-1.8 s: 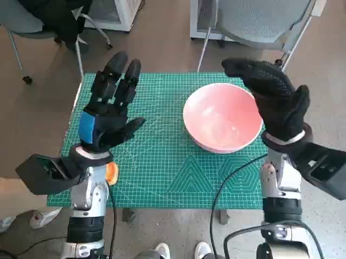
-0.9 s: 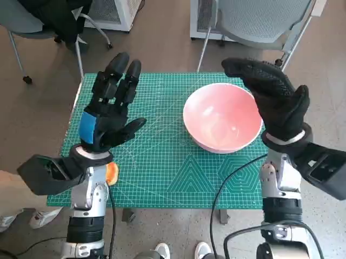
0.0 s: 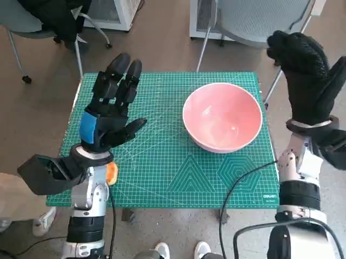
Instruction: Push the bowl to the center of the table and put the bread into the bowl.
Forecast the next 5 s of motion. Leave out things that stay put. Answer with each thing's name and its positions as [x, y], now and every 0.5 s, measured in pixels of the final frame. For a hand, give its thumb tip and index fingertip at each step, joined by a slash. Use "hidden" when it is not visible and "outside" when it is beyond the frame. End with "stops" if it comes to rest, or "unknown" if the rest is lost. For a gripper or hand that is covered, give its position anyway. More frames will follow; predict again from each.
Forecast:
pink bowl: [222, 118] [222, 118] [222, 118] [222, 118] [222, 118] [222, 118] [222, 118] [222, 118] [214, 119] [205, 120] [198, 122]
left robot hand: [146, 120]/[138, 61] [146, 120]/[138, 61] [146, 120]/[137, 62] [144, 120]/[135, 62] [141, 121]/[131, 62] [140, 122]/[130, 63] [139, 122]/[129, 63] [139, 123]/[129, 64] [138, 124]/[129, 65] stops
right robot hand: [344, 57]/[275, 33] [334, 54]/[284, 43] [321, 57]/[284, 53] [312, 65]/[278, 64] [309, 69]/[279, 69] [308, 73]/[279, 73] [305, 79]/[277, 80] [299, 82]/[271, 84] [288, 84]/[261, 86] [275, 86]/[250, 88] [264, 87]/[240, 90]

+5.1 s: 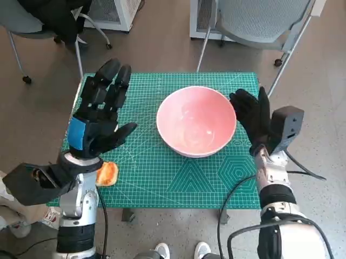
pink bowl: [196, 122] [190, 123] [184, 125] [182, 126] stops
left robot hand: [136, 125]/[128, 66] [134, 124]/[125, 66] [134, 123]/[124, 66] [134, 123]/[124, 66] [134, 123]/[124, 66] [135, 124]/[125, 66] [137, 125]/[129, 67] [138, 125]/[130, 66] [133, 130]/[126, 67] [116, 156]/[110, 88] [100, 183]/[95, 108]
right robot hand: [262, 87]/[238, 90] [254, 87]/[231, 90] [248, 87]/[225, 91] [249, 84]/[225, 87] [260, 71]/[228, 70] [273, 64]/[222, 52] [277, 88]/[210, 68] [281, 92]/[212, 71] [283, 100]/[211, 76] [282, 102]/[211, 77] [282, 104]/[210, 79]

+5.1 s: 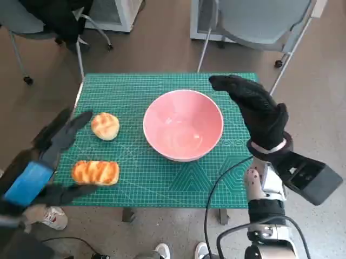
long striped bread: [96, 173] [96, 173] [96, 173] [96, 173] [96, 173] [96, 173] [96, 173] [96, 172] [97, 171] [98, 165] [96, 161]
left robot hand: [96, 188]/[91, 112] [92, 200]/[97, 132] [91, 201]/[101, 140] [92, 192]/[101, 138] [94, 189]/[101, 139] [95, 190]/[101, 142] [95, 191]/[102, 147] [96, 189]/[103, 149] [97, 187]/[104, 146] [98, 179]/[104, 142] [99, 176]/[102, 146]
right robot hand: [282, 104]/[210, 79] [283, 103]/[212, 79] [284, 101]/[213, 79] [286, 100]/[214, 78] [290, 100]/[217, 78] [292, 99]/[218, 78] [292, 99]/[218, 78] [292, 99]/[217, 78] [292, 100]/[217, 79] [291, 100]/[217, 79] [294, 101]/[219, 80]

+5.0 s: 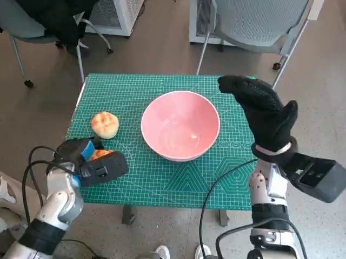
long striped bread: [96, 161] [98, 164] [104, 162] [115, 154] [136, 132] [159, 117] [182, 105] [192, 104] [183, 132] stops
left robot hand: [99, 176]/[102, 146] [100, 179]/[102, 149] [102, 179]/[112, 148] [109, 172]/[124, 140] [128, 149]/[146, 115] [148, 132]/[168, 99] [170, 117]/[191, 88] [181, 118]/[203, 85] [181, 115]/[203, 70] [165, 117]/[184, 65] [113, 124]/[119, 64]
right robot hand: [294, 101]/[219, 80] [292, 100]/[218, 79] [291, 100]/[218, 79] [290, 99]/[217, 79] [291, 98]/[217, 78] [292, 99]/[219, 78] [297, 101]/[223, 80] [302, 104]/[228, 81] [303, 104]/[228, 81] [302, 103]/[228, 79] [297, 103]/[224, 81]

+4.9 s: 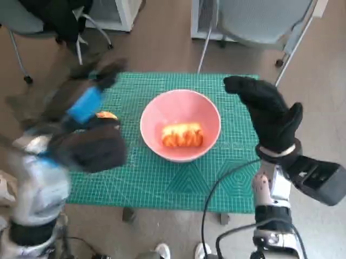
left robot hand: [119, 122]/[125, 62] [89, 131]/[96, 76] [94, 140]/[103, 89] [98, 140]/[102, 91] [100, 139]/[104, 94] [101, 138]/[107, 96] [102, 137]/[110, 98] [108, 138]/[115, 101] [111, 141]/[118, 105] [111, 145]/[119, 109] [110, 142]/[117, 106]
right robot hand: [298, 104]/[225, 80] [294, 103]/[221, 81] [291, 100]/[219, 80] [294, 100]/[220, 79] [296, 99]/[221, 80] [297, 100]/[223, 80] [298, 100]/[224, 81] [300, 101]/[225, 82] [304, 102]/[229, 82] [309, 103]/[233, 82] [310, 104]/[234, 82]

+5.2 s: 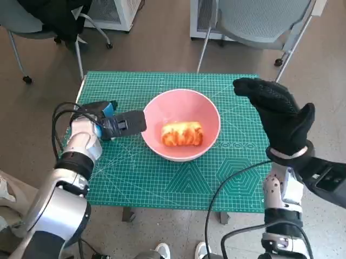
round bread bun: [105, 126] [106, 127] [105, 126] [103, 122] [110, 95] [131, 86] [158, 89] [174, 102] [178, 109] [182, 114] [185, 118]
left robot hand: [110, 139]/[116, 104] [108, 139]/[117, 113] [107, 138]/[115, 115] [105, 134]/[113, 111] [110, 109]/[121, 84] [130, 102]/[145, 73] [157, 106]/[173, 74] [173, 117]/[190, 88] [176, 124]/[195, 89] [179, 126]/[195, 81] [182, 125]/[192, 70]
right robot hand: [310, 104]/[235, 82] [309, 104]/[233, 82] [308, 103]/[232, 82] [304, 103]/[230, 83] stops

